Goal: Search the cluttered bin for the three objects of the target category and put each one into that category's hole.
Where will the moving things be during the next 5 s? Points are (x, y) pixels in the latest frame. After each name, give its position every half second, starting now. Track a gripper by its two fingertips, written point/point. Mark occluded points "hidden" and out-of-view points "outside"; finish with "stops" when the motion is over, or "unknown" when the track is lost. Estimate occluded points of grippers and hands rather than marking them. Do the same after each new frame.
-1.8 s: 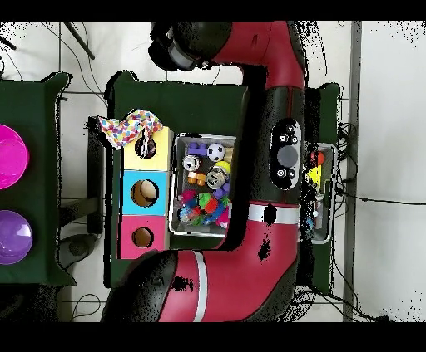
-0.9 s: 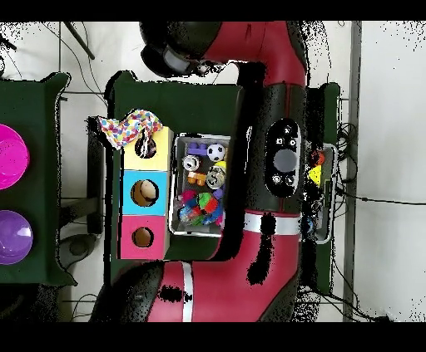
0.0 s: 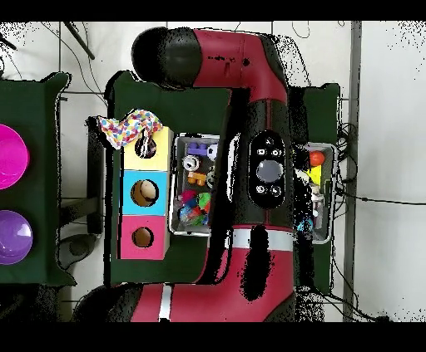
gripper: (186, 52)/(201, 61) (184, 59)/(198, 68) (181, 62)/(194, 72) (178, 63)/(192, 73) (178, 69)/(190, 80) (175, 77)/(186, 89) (175, 79)/(185, 91) (180, 80)/(190, 92) (184, 89)/(194, 102) (182, 77)/(192, 90) (186, 43)/(197, 57)

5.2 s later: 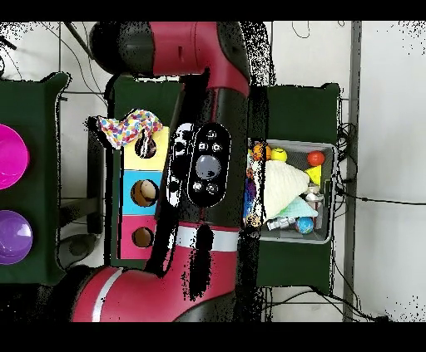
gripper: (188, 39)/(199, 53) (180, 42)/(191, 57) (169, 48)/(180, 63) (154, 52)/(166, 66) (142, 58)/(155, 71) (161, 56)/(173, 69) (182, 49)/(193, 63) (184, 49)/(195, 63) (180, 51)/(191, 65) (179, 49)/(190, 63) (181, 57)/(192, 70)

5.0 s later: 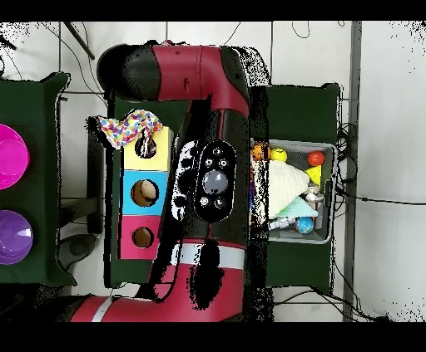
gripper: (181, 57)/(192, 70) (182, 61)/(192, 74) (179, 59)/(190, 72) (182, 68)/(193, 81) (187, 78)/(198, 91) (185, 89)/(195, 101) (178, 98)/(188, 111) (169, 98)/(180, 110) (161, 100)/(172, 112) (151, 106)/(162, 117) (142, 113)/(153, 123)

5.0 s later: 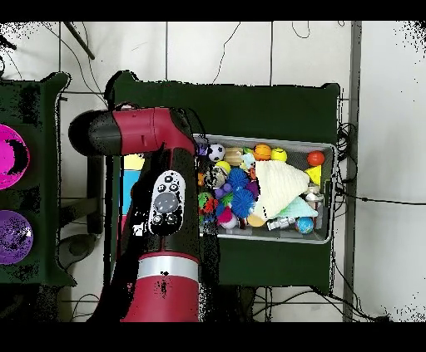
gripper: (141, 113)/(152, 123) (135, 113)/(146, 123) (136, 113)/(146, 123) (145, 116)/(145, 116) (146, 111)/(146, 111) (147, 109)/(147, 109) (151, 111)/(151, 111) (162, 114)/(162, 114) (171, 118)/(171, 118) (175, 124)/(175, 124) (176, 130)/(176, 130)

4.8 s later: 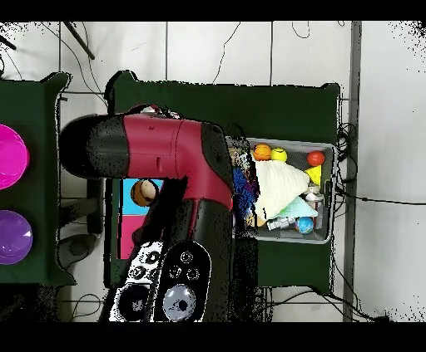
colorful polka-dot cloth: hidden hidden hidden (167, 142) (168, 143) (172, 147) (189, 160) (202, 169) (203, 170) (203, 170) hidden
gripper: (175, 125)/(175, 125) (177, 136)/(177, 136) (179, 139)/(179, 139) (175, 144)/(175, 144) (162, 149)/(162, 149) (153, 154)/(153, 154) (152, 158)/(152, 158) (157, 156)/(157, 156) (158, 158)/(158, 158) (165, 145)/(170, 151) (196, 123)/(204, 136)

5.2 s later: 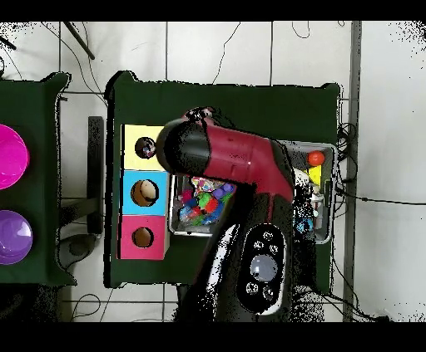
colorful polka-dot cloth: (203, 170) (203, 170) (203, 170) (203, 170) (203, 170) hidden (202, 173) (196, 180) (194, 178) (194, 173) (192, 169)
gripper: (219, 116)/(226, 130) (247, 111)/(253, 126) (236, 119)/(243, 132) (221, 119)/(229, 132) (206, 125)/(214, 136) (192, 138)/(200, 149) (182, 158)/(190, 168) (187, 167)/(195, 178) (200, 161)/(207, 173) (212, 151)/(220, 164) (224, 144)/(231, 160)

